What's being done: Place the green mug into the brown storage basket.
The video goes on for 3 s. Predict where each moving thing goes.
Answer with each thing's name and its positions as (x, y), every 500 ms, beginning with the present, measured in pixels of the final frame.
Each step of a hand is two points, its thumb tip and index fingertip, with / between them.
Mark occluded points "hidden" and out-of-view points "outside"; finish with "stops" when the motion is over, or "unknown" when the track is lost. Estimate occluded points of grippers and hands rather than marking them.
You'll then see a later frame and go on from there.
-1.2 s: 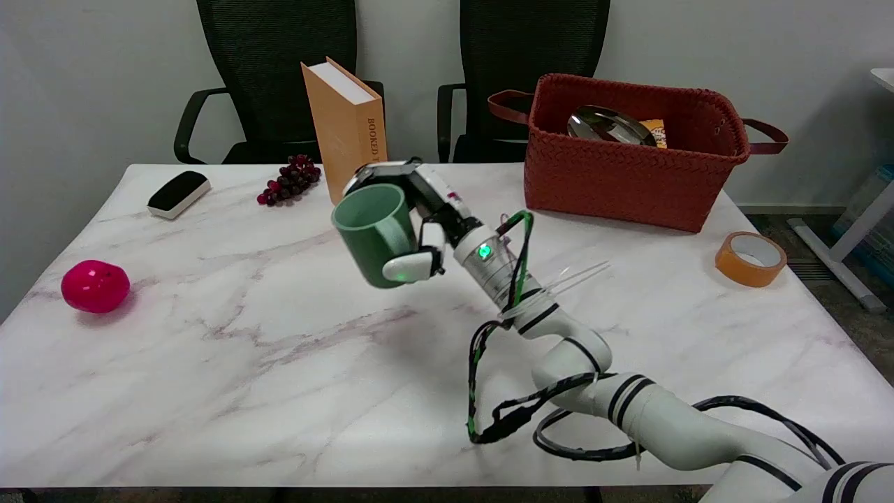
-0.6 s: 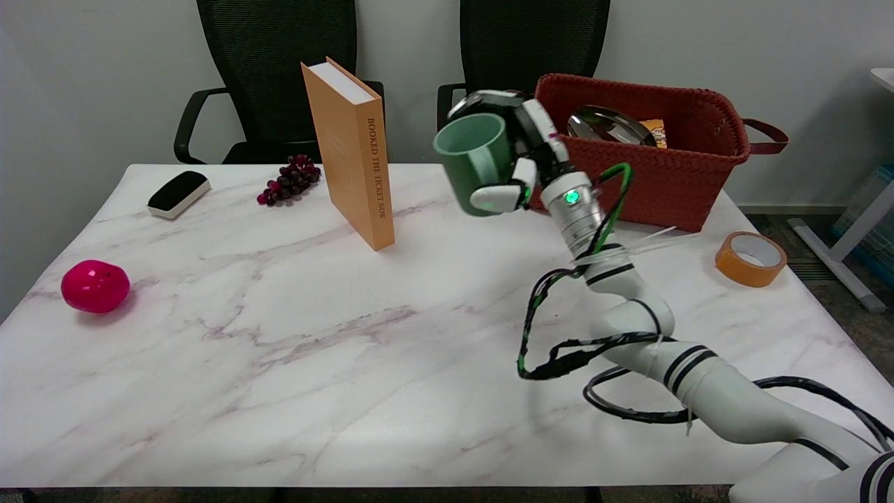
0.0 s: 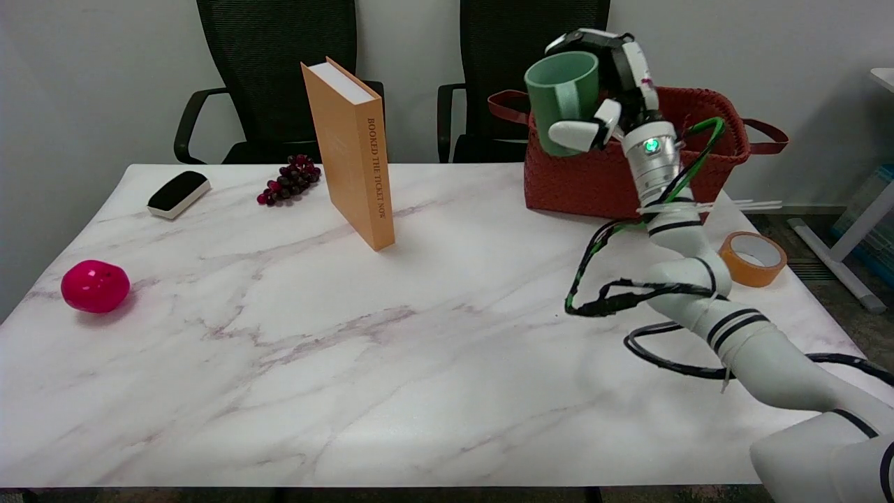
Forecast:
green mug: (564, 102) (589, 65) (601, 47) (604, 69) (595, 133) (600, 135) (605, 138)
white five-fingered robot hand: (552, 133)/(546, 53) (568, 86)/(576, 19) (570, 59)/(590, 7) (572, 61)/(611, 6) (576, 80)/(647, 4) (588, 44)/(659, 2) (601, 9)/(671, 0)

